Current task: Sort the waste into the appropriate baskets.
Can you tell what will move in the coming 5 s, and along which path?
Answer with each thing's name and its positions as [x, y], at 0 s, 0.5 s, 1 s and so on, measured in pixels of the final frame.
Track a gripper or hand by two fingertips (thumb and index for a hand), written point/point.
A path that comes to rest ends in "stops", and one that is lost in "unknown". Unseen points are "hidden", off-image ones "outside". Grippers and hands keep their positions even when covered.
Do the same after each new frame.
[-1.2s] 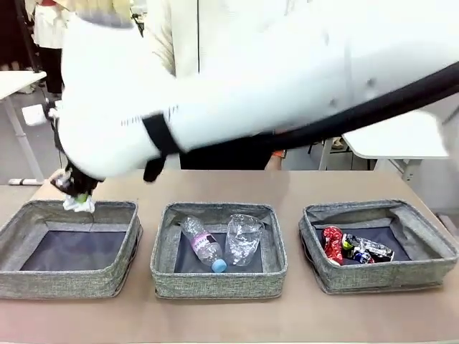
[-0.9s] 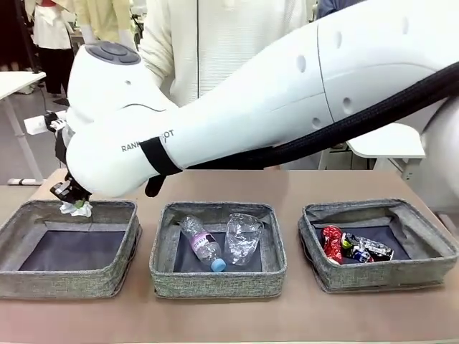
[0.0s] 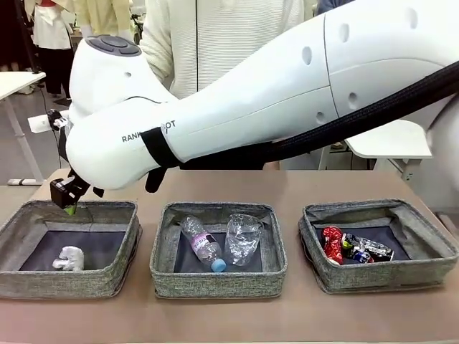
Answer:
crumpled white paper: [70, 259] [80, 257] stops
hand on the left: outside outside [163, 144]/[157, 151] outside outside [164, 176]/[159, 187] [170, 176]/[165, 188] [178, 178]/[174, 190] [187, 179]/[183, 191] stops
hand on the right: [262, 180]/[266, 192] [259, 177]/[263, 189] outside [239, 173]/[243, 186] outside outside outside outside [270, 184]/[274, 196] [268, 184]/[272, 196] [266, 183]/[270, 196]
robot's left gripper: outside outside outside outside outside outside outside outside [14, 184]/[21, 234] stops
robot's right gripper: [99, 192]/[66, 209] [105, 196]/[67, 212] [168, 178]/[128, 189] [159, 182]/[119, 194] [192, 172]/[153, 166] [247, 188]/[231, 166] [278, 181]/[274, 152] [349, 182]/[350, 152] [368, 176]/[371, 143] stops

